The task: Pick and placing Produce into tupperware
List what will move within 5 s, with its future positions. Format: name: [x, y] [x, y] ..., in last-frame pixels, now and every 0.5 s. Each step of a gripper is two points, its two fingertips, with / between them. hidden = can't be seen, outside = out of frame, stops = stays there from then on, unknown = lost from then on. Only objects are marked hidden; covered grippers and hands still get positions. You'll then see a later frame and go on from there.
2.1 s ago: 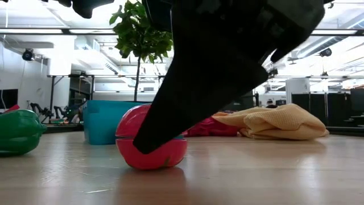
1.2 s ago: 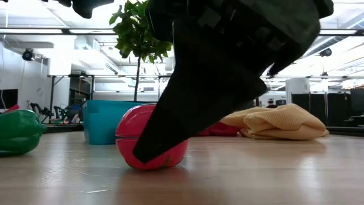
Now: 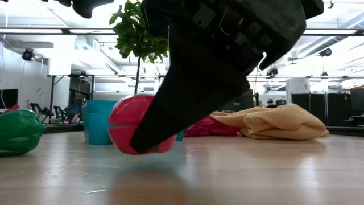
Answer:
red toy tomato: [143, 125] [143, 96] [144, 68] [155, 84] [163, 96] [160, 121] [159, 127] [161, 128] stops
robot's right gripper: [137, 146]/[147, 144] [112, 83]/[125, 89] [136, 73]/[147, 76] [148, 89]/[159, 91] [160, 105]/[170, 105] [159, 105]/[170, 105] [140, 36]/[150, 47] outside outside/[271, 5] [281, 12]/[281, 12] [276, 26]/[276, 26]

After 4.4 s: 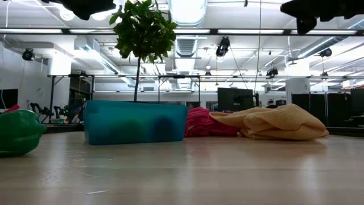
robot's left gripper: [113, 6]/[111, 1] [115, 3]/outside [119, 7]/[117, 5] outside [104, 12]/[98, 5] [72, 40]/[64, 35] [37, 50]/[39, 47] [6, 65]/[6, 74] outside outside outside
robot's right gripper: [281, 8]/[281, 8] [279, 28]/[279, 28] [273, 17]/[273, 17] stops

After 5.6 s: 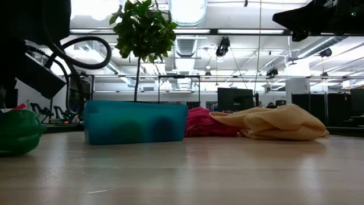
purple toy eggplant: hidden hidden [2, 109] [44, 88] [83, 70] [99, 69] [101, 87] hidden hidden hidden hidden
robot's left gripper: outside outside outside [37, 86]/[39, 89] [78, 72]/[83, 73] [94, 73]/[99, 74] [95, 91]/[100, 91] [98, 95]/[103, 96] [96, 96]/[103, 97] [100, 90]/[106, 92] [120, 60]/[122, 61]

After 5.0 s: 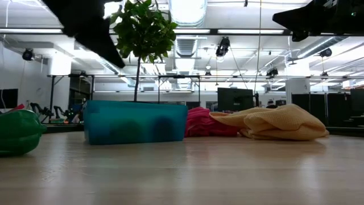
green toy bell pepper: [16, 133] [16, 133] [16, 133] [16, 133] [16, 133] [16, 133] [16, 133] [15, 130] [14, 112] [83, 66] [115, 83]
robot's left gripper: [120, 60]/[122, 61] [124, 48]/[128, 34] [75, 55]/[84, 20] [27, 91]/[40, 75] outside [3, 143]/outside [16, 141]/[6, 148] [18, 142]/[10, 147] [15, 123]/[8, 126] [91, 72]/[94, 68] [124, 87]/[128, 89]

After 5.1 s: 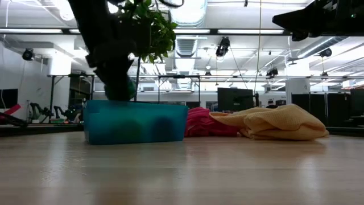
green toy bell pepper: [120, 89] [112, 98] hidden hidden hidden hidden hidden hidden hidden hidden hidden
robot's left gripper: [121, 95]/[124, 97] [113, 105]/[115, 108] [115, 103]/[116, 108] [152, 53]/[153, 50] outside [176, 5]/[176, 1] outside [95, 16]/[95, 16] [85, 34]/[85, 34] [88, 50]/[88, 50] [88, 54]/[88, 54]
robot's right gripper: [272, 20]/[272, 20] [272, 21]/[272, 21] [272, 21]/[272, 21] [272, 20]/[272, 20] [272, 11]/[272, 11] [272, 14]/[272, 14] [272, 18]/[272, 18] [272, 19]/[272, 19] stops

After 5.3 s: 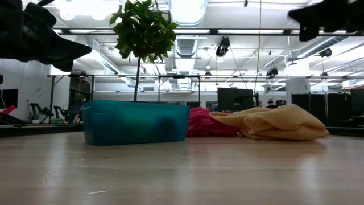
robot's right gripper: [284, 21]/[284, 21] [293, 28]/[293, 28] [291, 48]/[291, 48] [288, 56]/[288, 56] [286, 56]/[286, 56] stops

